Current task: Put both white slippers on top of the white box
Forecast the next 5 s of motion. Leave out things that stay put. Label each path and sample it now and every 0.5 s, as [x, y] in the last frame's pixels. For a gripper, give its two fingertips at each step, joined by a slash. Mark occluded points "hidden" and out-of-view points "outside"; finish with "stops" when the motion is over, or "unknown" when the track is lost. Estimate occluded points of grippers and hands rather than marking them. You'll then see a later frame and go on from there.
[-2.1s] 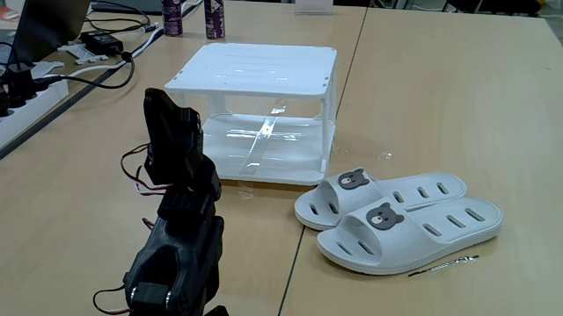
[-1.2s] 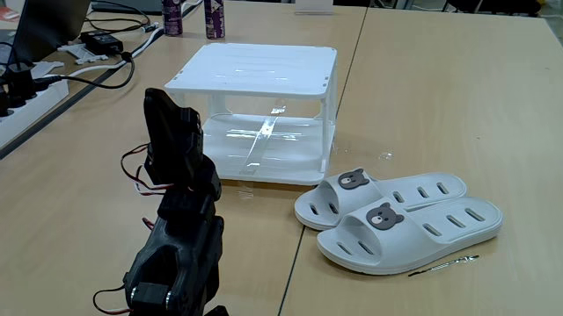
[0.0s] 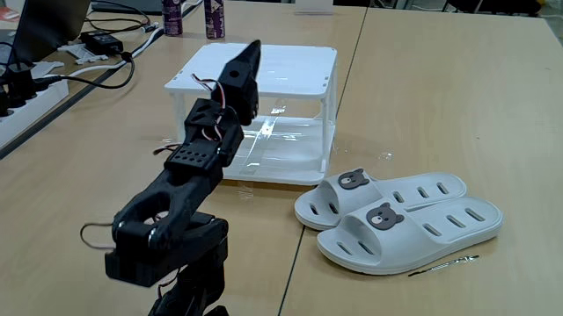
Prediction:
white slipper with bear: [380, 199] [380, 199] [380, 199] [380, 199] [381, 199] [385, 199] [388, 198] [393, 195] [396, 153] [405, 79] [311, 41]
gripper: [262, 46]/[262, 46] [274, 140]/[274, 140] [272, 183]/[272, 183] [298, 183]/[295, 190] [318, 168]/[315, 181] [349, 171]/[345, 186] [372, 166]/[369, 181] [377, 168]/[377, 172] [388, 139]/[388, 140] [383, 48]/[383, 49] outside

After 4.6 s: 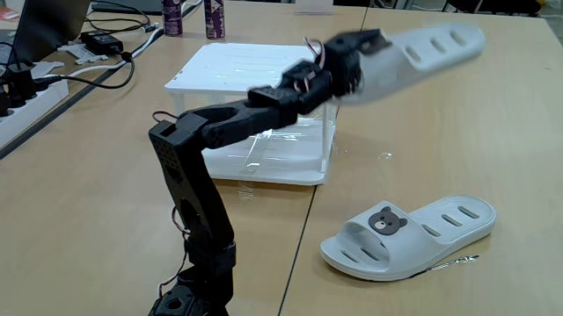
white slipper with bear: [406, 64] [287, 36] [192, 17] [205, 37] [219, 55] stops
gripper: [376, 26]/[376, 27] outside outside [219, 20]/[218, 21] [219, 22]/[216, 35] [222, 32]/[219, 48] [221, 31]/[218, 48] [217, 40]/[214, 58] [313, 62]/[308, 81] [309, 169]/[301, 186] [318, 197]/[318, 197]

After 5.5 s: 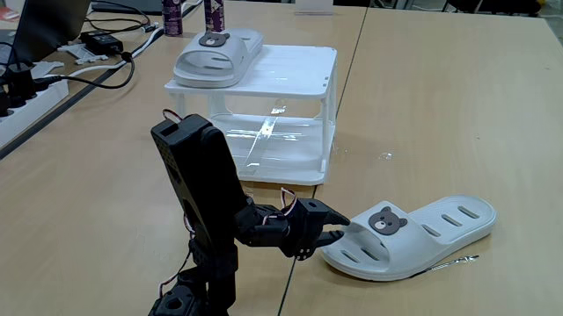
white slipper with bear: [406, 238] [406, 238] [407, 237] [426, 208] [450, 147] [392, 70] [312, 33] [304, 43] [296, 53] [291, 55] [290, 61]
gripper: [350, 225]/[347, 230] [364, 210]/[356, 225] [406, 209]/[399, 223] [419, 197]/[419, 198] [460, 108]/[460, 109] [375, 13]/[375, 13] outside [289, 7]/[289, 7] [278, 25]/[278, 25] [273, 25]/[273, 25] [273, 40]/[270, 56]

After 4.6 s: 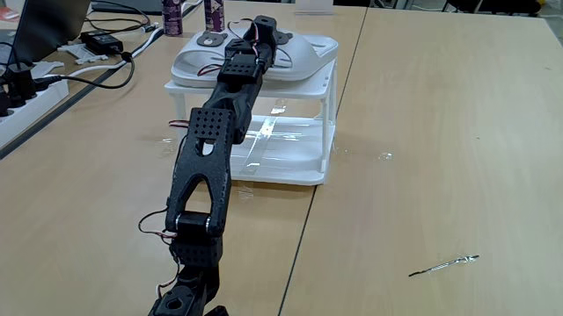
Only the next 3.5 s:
gripper: [273, 25]/[272, 29] [273, 41]/[270, 57] [274, 42]/[270, 58] [275, 39]/[271, 56] [276, 35]/[272, 52] [274, 35]/[269, 54] [266, 37]/[262, 57] outside

